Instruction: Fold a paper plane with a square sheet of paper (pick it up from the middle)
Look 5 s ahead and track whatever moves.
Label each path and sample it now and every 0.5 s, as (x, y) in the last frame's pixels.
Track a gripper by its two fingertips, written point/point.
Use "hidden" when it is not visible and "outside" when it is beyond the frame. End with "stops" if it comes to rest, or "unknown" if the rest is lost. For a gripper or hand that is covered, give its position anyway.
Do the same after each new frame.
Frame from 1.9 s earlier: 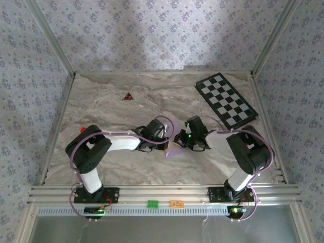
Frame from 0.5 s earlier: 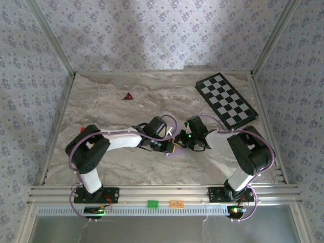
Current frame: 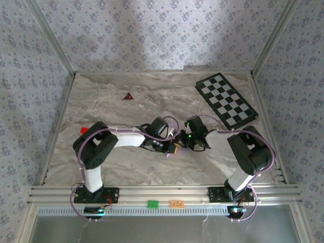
robot's left gripper: (175, 151)/(175, 151) (175, 153)/(175, 153) (172, 156)/(172, 156) (171, 159)/(171, 159) (173, 148)/(173, 148) (173, 151)/(174, 151) stops
robot's right gripper: (175, 142)/(175, 142) (175, 142)/(175, 143) (175, 143)/(175, 143) (175, 143)/(175, 143) (175, 143)/(175, 143) (175, 143)/(175, 143) (174, 146)/(174, 146) (179, 145)/(180, 145) (185, 139)/(186, 139) (177, 146)/(177, 146) (176, 146)/(177, 146)

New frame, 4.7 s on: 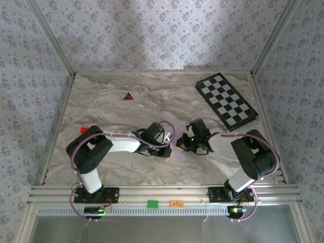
robot's left gripper: (171, 155)/(171, 155) (176, 150)/(176, 150) (175, 152)/(175, 152) (170, 158)/(170, 158) (165, 162)/(165, 162) (164, 146)/(165, 146) (168, 146)/(168, 146) (167, 149)/(168, 149) stops
robot's right gripper: (177, 146)/(177, 146) (176, 146)/(177, 146) (176, 146)/(177, 146) (177, 146)/(177, 146) (176, 145)/(177, 146) (177, 136)/(180, 137) (181, 151)/(186, 153) (178, 154)/(183, 156) (175, 146)/(180, 149) (177, 143)/(180, 145) (176, 143)/(178, 145)

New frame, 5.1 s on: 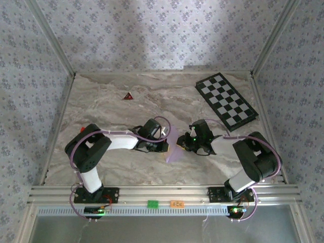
lavender sheet of paper: (173, 144) (173, 144) (174, 144) (177, 142) (181, 141) (179, 140) (170, 144) stops
robot's left gripper: (167, 149)/(168, 149) (167, 149)/(168, 149) (168, 149)/(168, 149) (161, 137)/(166, 137) (124, 139)/(139, 137) (110, 143)/(126, 137) (124, 144)/(134, 140) (144, 144)/(150, 142) (152, 147)/(158, 146) stops
robot's right gripper: (177, 143)/(178, 145) (178, 143)/(178, 144) (177, 143)/(177, 144) (179, 138)/(179, 138) (194, 132)/(195, 131) (176, 140)/(177, 139) (162, 141)/(170, 141) (179, 141)/(180, 141) (176, 145)/(177, 146) stops

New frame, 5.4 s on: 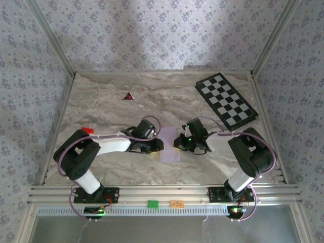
robot's left gripper: (157, 149)/(162, 148) (159, 149)/(163, 148) (159, 149)/(163, 148) (159, 149)/(164, 147) (161, 146)/(165, 145) (162, 146)/(163, 146) (161, 144)/(162, 143) stops
robot's right gripper: (174, 146)/(174, 146) (174, 146)/(174, 146) (174, 146)/(174, 146) (174, 146)/(174, 146) (174, 146)/(174, 146) (174, 146)/(175, 147) (174, 139)/(179, 140) (161, 162)/(166, 154) (162, 159)/(166, 151) (163, 156)/(165, 152) (164, 155)/(165, 153)

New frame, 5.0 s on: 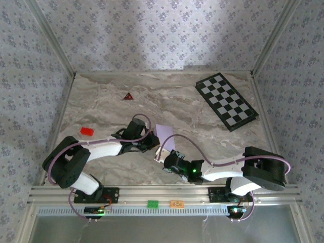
robot's left gripper: (159, 143)/(160, 143) (160, 143)/(160, 143) (160, 143)/(160, 142) (159, 144)/(160, 143) (148, 141)/(151, 140) (150, 138)/(152, 137) (162, 136)/(162, 136) stops
robot's right gripper: (164, 155)/(165, 153) (163, 155)/(165, 153) (164, 154)/(165, 153) (164, 154)/(164, 154) (165, 150)/(166, 150) (159, 154)/(159, 154) (159, 157)/(159, 157) (159, 157)/(159, 157) (161, 156)/(161, 156) (164, 153)/(164, 153) (165, 154)/(165, 154)

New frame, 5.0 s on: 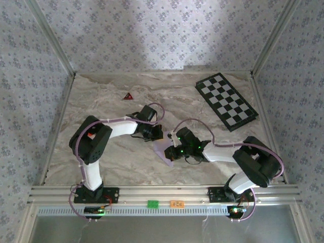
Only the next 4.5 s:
lavender sheet of paper: (164, 147) (166, 143) (167, 143) stops
robot's right gripper: (165, 154)/(165, 154) (164, 154)/(165, 154) (164, 154)/(165, 154) (167, 151)/(167, 151) (170, 149)/(170, 149) (172, 148)/(172, 148) stops

